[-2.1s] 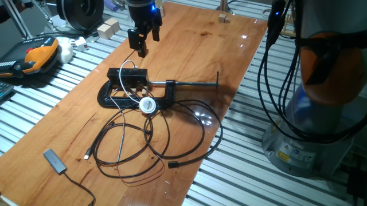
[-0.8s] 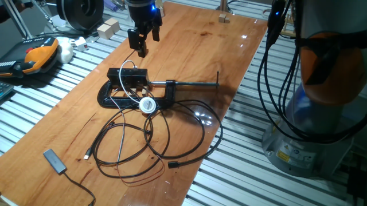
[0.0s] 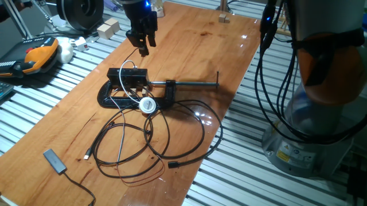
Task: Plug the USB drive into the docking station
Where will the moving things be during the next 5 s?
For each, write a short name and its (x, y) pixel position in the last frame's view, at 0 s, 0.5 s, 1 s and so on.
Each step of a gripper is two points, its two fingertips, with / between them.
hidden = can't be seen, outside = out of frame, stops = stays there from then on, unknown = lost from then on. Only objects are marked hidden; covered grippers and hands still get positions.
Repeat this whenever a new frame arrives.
gripper: (145, 54)/(153, 46) (148, 52)/(149, 50) (148, 51)/(148, 51) (148, 51)/(148, 51) (148, 52)/(148, 52) (145, 53)/(145, 53) (142, 57)/(142, 57) (139, 63)/(139, 63) (139, 65)/(139, 65) (139, 66)/(139, 66) (139, 69)/(139, 69)

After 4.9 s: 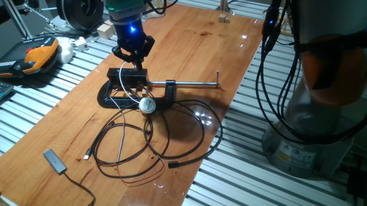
gripper: (139, 69)/(139, 69) (139, 72)/(139, 72) (140, 72)/(140, 72) (139, 72)/(139, 72) (136, 72)/(136, 72) (126, 74)/(126, 74) (118, 75)/(118, 75) (115, 72)/(115, 72) stops

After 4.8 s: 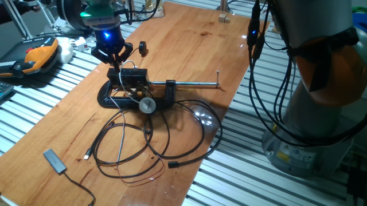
gripper: (117, 70)/(117, 70) (117, 71)/(117, 71) (109, 72)/(109, 72) (109, 74)/(109, 74) (111, 77)/(111, 77) (112, 78)/(112, 78) (113, 77)/(113, 77) (113, 78)/(113, 78) (114, 78)/(114, 78) (114, 79)/(114, 79) (111, 78)/(117, 78)

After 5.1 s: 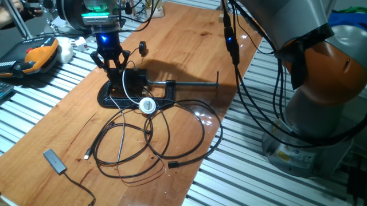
gripper: (110, 78)/(118, 78) (111, 79)/(119, 79) (112, 80)/(119, 80) (114, 82)/(117, 81) (112, 82)/(120, 82) (114, 83)/(121, 83) (115, 84)/(122, 84) (115, 85)/(123, 85) (117, 84)/(121, 84) (118, 84)/(120, 84) (114, 79)/(116, 79)

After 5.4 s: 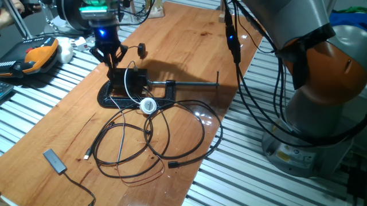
gripper: (112, 72)/(114, 72) (112, 60)/(114, 60) (113, 55)/(115, 55) (115, 53)/(117, 54) (116, 49)/(118, 50) (119, 46)/(120, 46) (118, 45)/(119, 46) (118, 45)/(119, 46) (117, 48)/(118, 49) (116, 51)/(116, 52) (117, 53)/(117, 54)

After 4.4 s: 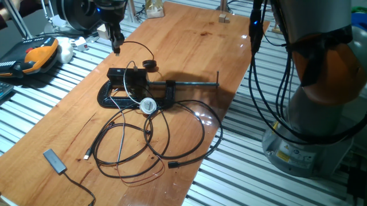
black USB plug with cable and round puck: (138, 54) (139, 56) (140, 58) (140, 60) (140, 61) (140, 61) (141, 63) (141, 64) stops
gripper: (116, 50)/(116, 51) (117, 52)/(117, 53) (119, 54)/(119, 55) (119, 56)/(119, 58) (119, 59)/(120, 60) (119, 59)/(119, 60) (119, 60)/(119, 62) (121, 61)/(121, 63) (120, 63)/(120, 64) (117, 64)/(117, 66) (116, 62)/(116, 64)

